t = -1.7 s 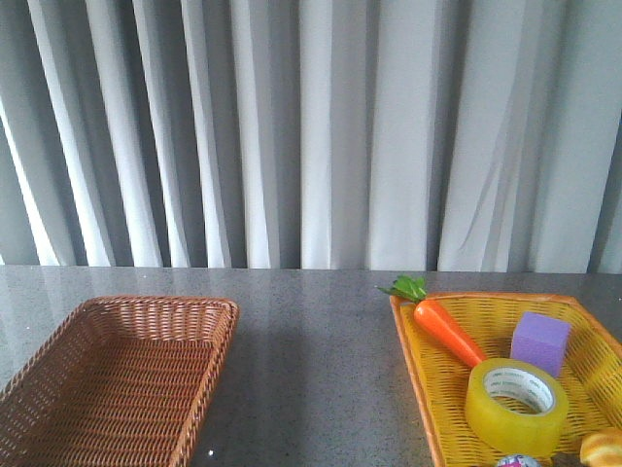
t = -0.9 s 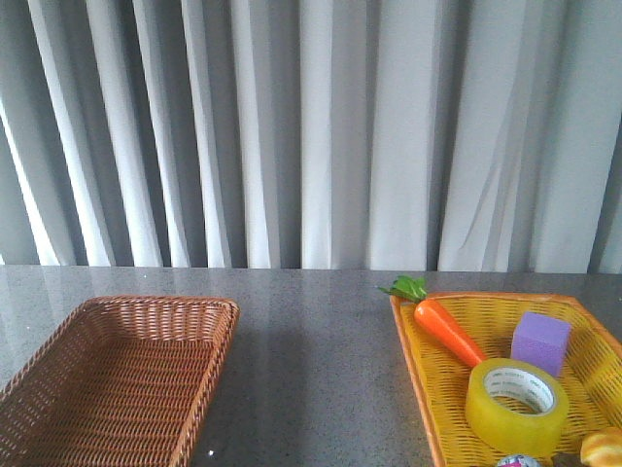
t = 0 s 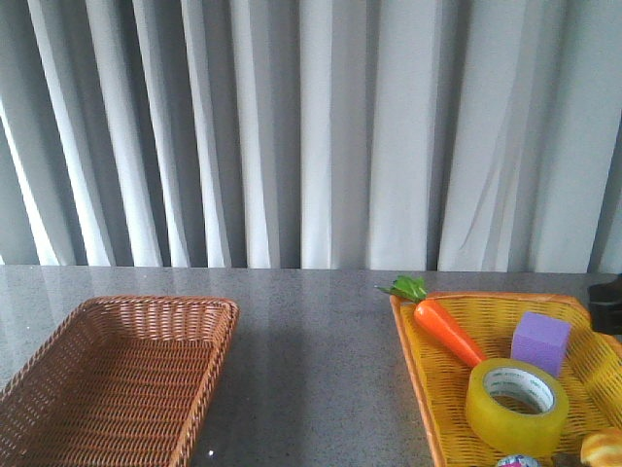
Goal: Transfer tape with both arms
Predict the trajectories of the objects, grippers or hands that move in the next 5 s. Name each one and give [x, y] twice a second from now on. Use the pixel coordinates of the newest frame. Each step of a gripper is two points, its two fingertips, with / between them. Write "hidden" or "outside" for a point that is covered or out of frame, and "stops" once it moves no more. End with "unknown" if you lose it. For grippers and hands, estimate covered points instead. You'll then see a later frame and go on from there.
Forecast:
yellow tape roll: [516, 407] [516, 407] [516, 407] [436, 405] [355, 404] [292, 411] [296, 431] stops
robot's right gripper: [612, 297]/outside [529, 363]/[564, 358] [533, 402]/[565, 397] [543, 374]/[558, 372] [365, 240]/[377, 236] [308, 392]/[319, 385] [310, 410]/[323, 400] [305, 297]/[326, 286] [438, 177]/[438, 177] outside outside

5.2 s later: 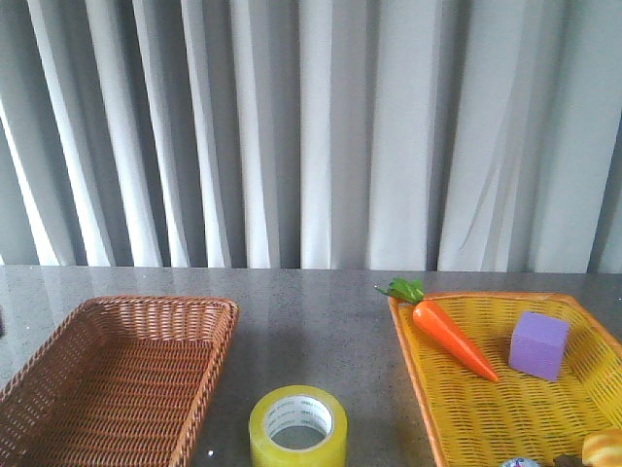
yellow tape roll: [297, 434] [297, 434] [297, 434] [297, 434] [297, 435] [287, 418] [158, 323] [121, 404] [122, 414] stops
robot's left gripper: outside [203, 311]/[230, 332] [256, 362]/[276, 384] [267, 396]/[285, 418] [277, 403]/[287, 414] [272, 382]/[282, 392] [138, 288]/[149, 295] [99, 376]/[110, 381] [95, 389]/[108, 394] [77, 351]/[104, 359] [23, 259]/[24, 259]

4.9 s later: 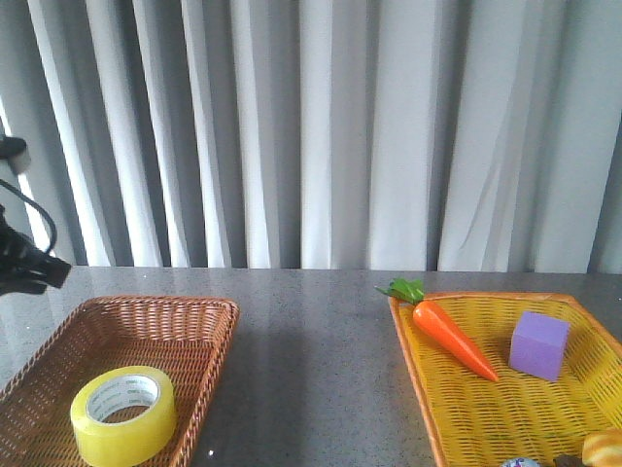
robot's left gripper: [41, 290]/[48, 292] outside outside outside outside outside outside stops

